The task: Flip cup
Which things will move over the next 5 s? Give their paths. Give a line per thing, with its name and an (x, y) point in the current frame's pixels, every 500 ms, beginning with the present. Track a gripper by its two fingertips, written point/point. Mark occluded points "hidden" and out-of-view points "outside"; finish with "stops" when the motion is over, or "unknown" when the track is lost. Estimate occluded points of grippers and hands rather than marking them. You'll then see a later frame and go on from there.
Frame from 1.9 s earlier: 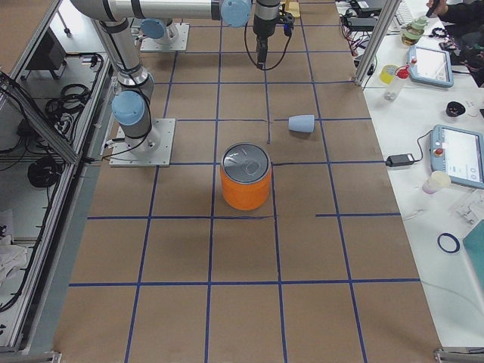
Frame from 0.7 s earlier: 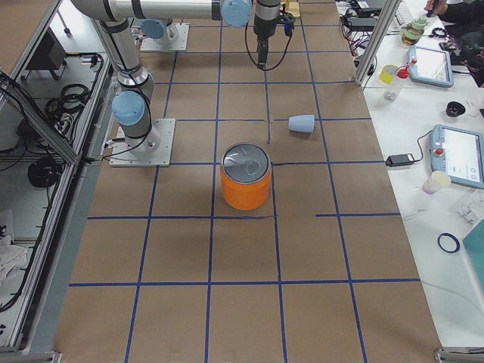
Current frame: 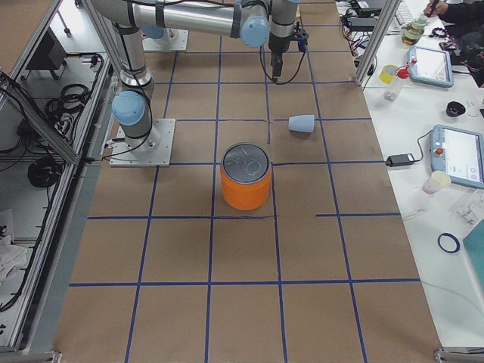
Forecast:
light blue cup: (302, 123) (302, 123) (302, 123) (302, 123) (304, 112) (306, 100) (304, 87) (292, 70) (285, 63) (280, 63) (275, 62)
left gripper: (275, 82)/(275, 75) (283, 99)/(282, 90) (290, 115)/(289, 104) (297, 131)/(296, 119) (302, 120)/(299, 110) (307, 109)/(301, 100) (308, 95)/(300, 87) (301, 72)/(288, 69) (294, 63)/(279, 62) (288, 63)/(273, 63) (283, 62)/(268, 61)

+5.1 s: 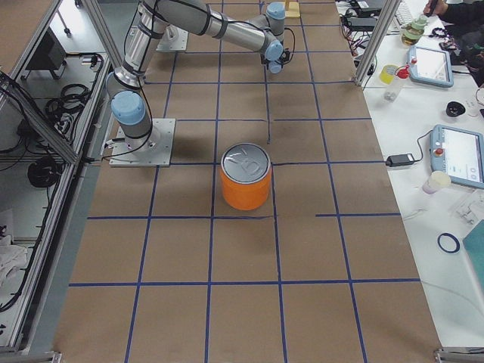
left gripper: (283, 62)/(267, 61) (281, 63)/(265, 62) (283, 60)/(264, 58) (284, 61)/(266, 57) (284, 67)/(271, 58) (283, 68)/(274, 58) (281, 64)/(275, 55) (279, 61)/(276, 53) stops

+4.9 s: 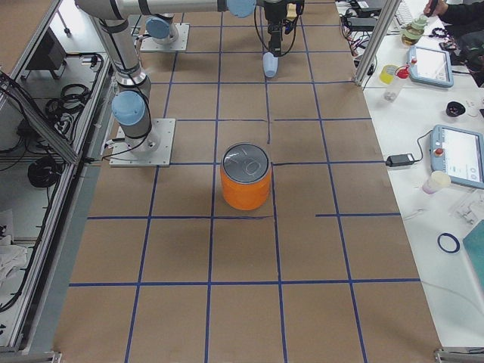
light blue cup: (270, 65) (271, 64) (273, 58) hidden hidden (288, 26) (288, 28) stops
right gripper: (271, 51)/(271, 60) (273, 51)/(273, 59) (275, 46)/(275, 53) (278, 33)/(276, 38) (282, 25)/(280, 27) (289, 24)/(287, 22) (290, 26)/(288, 22) (290, 28)/(287, 23) (290, 25)/(288, 20) (291, 21)/(288, 16) (291, 17)/(289, 13)

